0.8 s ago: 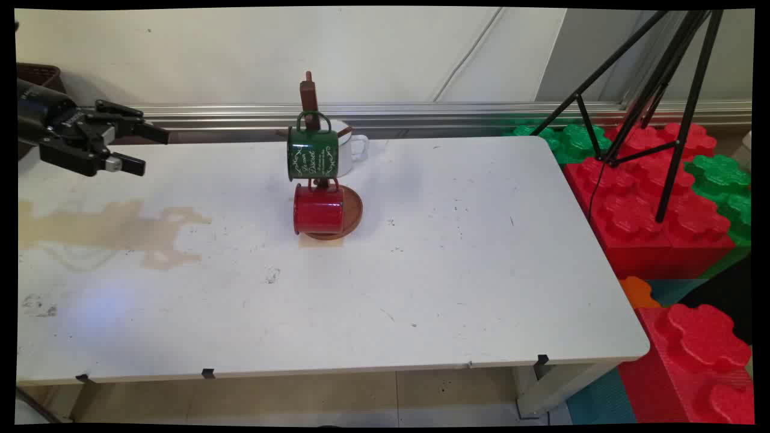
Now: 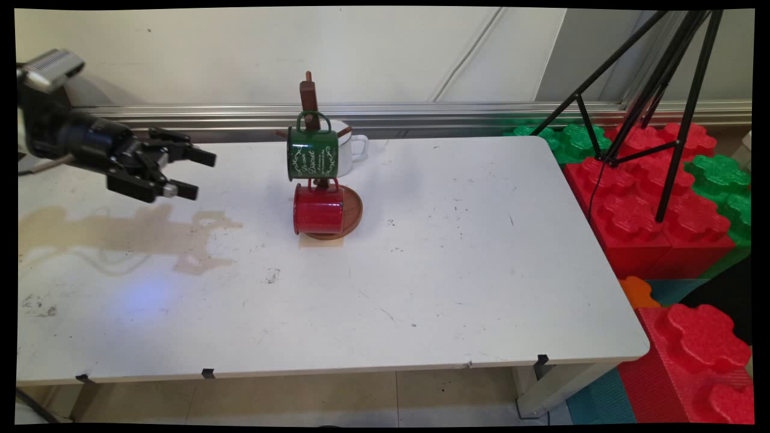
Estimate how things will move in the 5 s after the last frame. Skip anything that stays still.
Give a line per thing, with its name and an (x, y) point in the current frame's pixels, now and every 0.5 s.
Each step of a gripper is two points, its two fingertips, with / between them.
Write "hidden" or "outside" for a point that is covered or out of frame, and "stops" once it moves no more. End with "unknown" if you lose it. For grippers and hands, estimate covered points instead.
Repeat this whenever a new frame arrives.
black two-finger gripper: (215, 160)/(197, 192) (238, 178)/(223, 210) (255, 193)/(243, 224) (269, 204)/(260, 236) (280, 206)/(271, 238) (293, 207)/(284, 240) (304, 207)/(297, 240) (314, 206)/(308, 238) (325, 206)/(320, 237) (325, 211)/(321, 234) (325, 217)/(322, 230)

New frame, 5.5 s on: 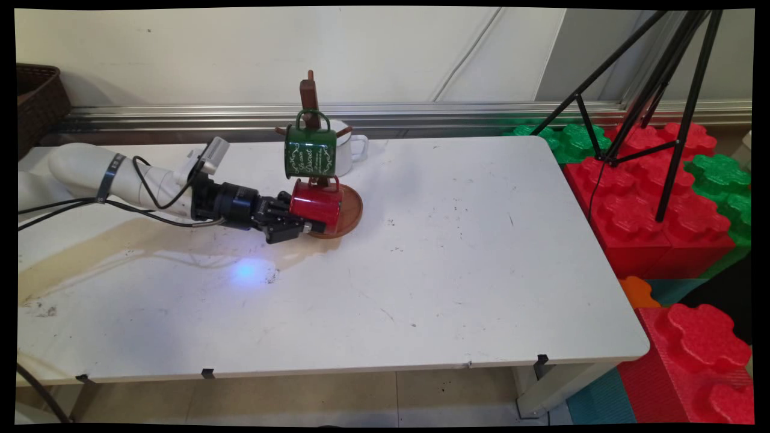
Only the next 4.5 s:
red mug: (315, 206) (311, 210) (301, 218) (280, 224) (251, 223) (211, 222) (186, 222) (172, 223) (165, 228) (164, 235)
black two-finger gripper: (325, 223)/(324, 227) (320, 228)/(319, 233) (309, 238)/(307, 243) (286, 245)/(284, 251) (256, 247)/(254, 252) (213, 247)/(211, 252) (187, 247)/(184, 252) (172, 247)/(169, 252) (164, 250)/(160, 255) (162, 258)/(158, 262)

